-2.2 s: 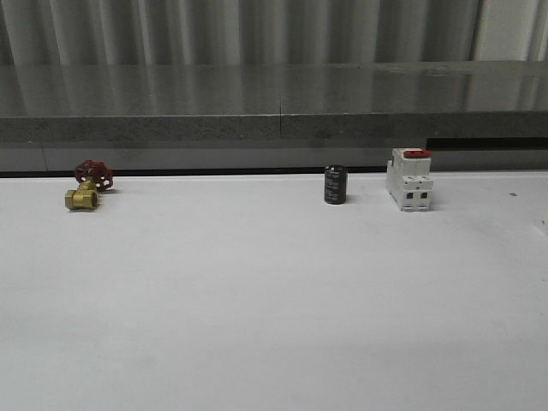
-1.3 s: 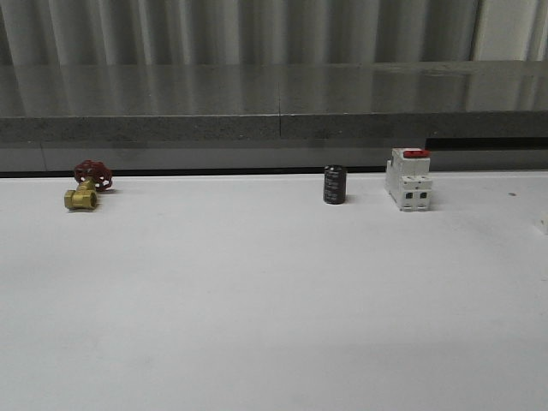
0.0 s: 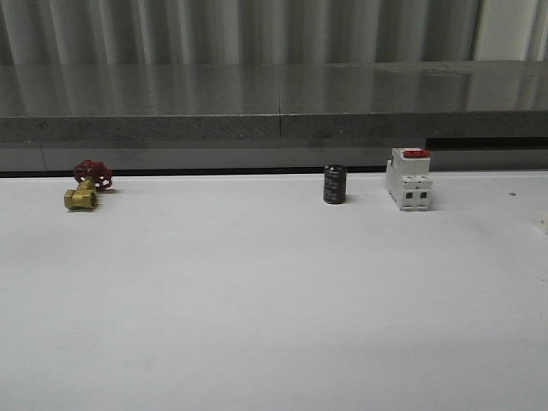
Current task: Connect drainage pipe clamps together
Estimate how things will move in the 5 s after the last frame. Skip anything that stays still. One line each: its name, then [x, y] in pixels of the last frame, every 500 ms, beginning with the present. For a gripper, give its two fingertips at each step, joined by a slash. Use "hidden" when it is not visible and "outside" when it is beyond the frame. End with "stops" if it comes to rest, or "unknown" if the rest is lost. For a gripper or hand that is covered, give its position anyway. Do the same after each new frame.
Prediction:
white half-ring pipe clamp: hidden hidden hidden hidden hidden hidden [60, 173] [138, 178] [181, 183] [183, 215] [186, 247]
robot's left gripper: outside outside outside outside outside outside [16, 195]/[31, 193] [133, 209]/[148, 207] [139, 207]/[154, 204] [122, 220]/[138, 218] [144, 252]/[159, 252]

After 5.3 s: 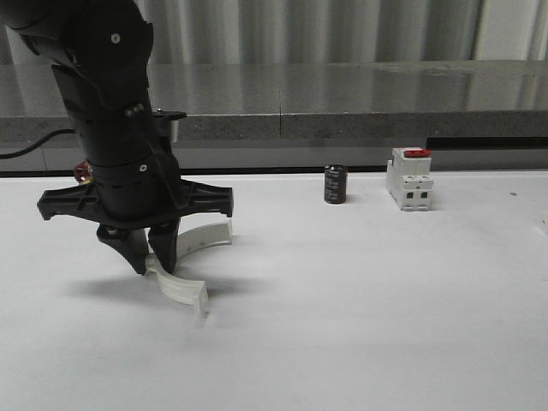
robot's left gripper: [143, 268]/[158, 268] [131, 268]/[168, 269] [116, 192]/[160, 198] outside outside outside outside stops

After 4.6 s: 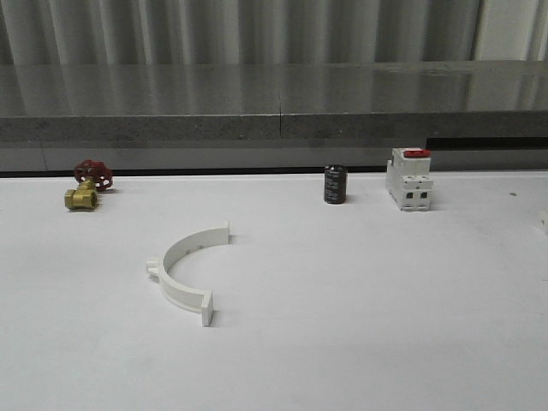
white half-ring pipe clamp: [545, 224] [545, 224] [545, 224] [545, 224] [528, 214] [484, 190] [370, 206] [302, 240] [275, 264] [258, 267] [253, 269]
robot's right gripper: outside outside outside outside outside outside [402, 213]/[425, 213] [324, 232]/[345, 232] [296, 264]/[317, 266] [281, 261]/[301, 263] [277, 265]/[297, 268]

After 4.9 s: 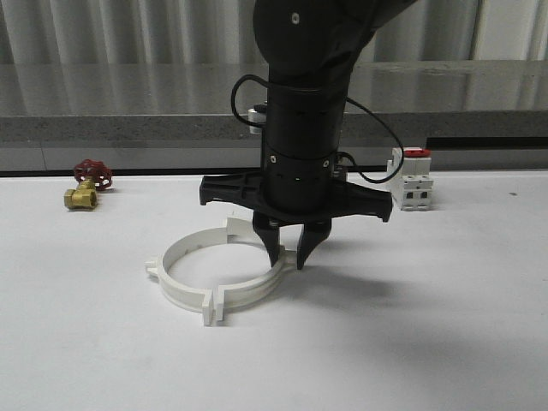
robot's right gripper: [279, 264]/[298, 267] [273, 268]/[292, 271] [260, 265]/[315, 270] [305, 138]/[360, 139] outside outside stops

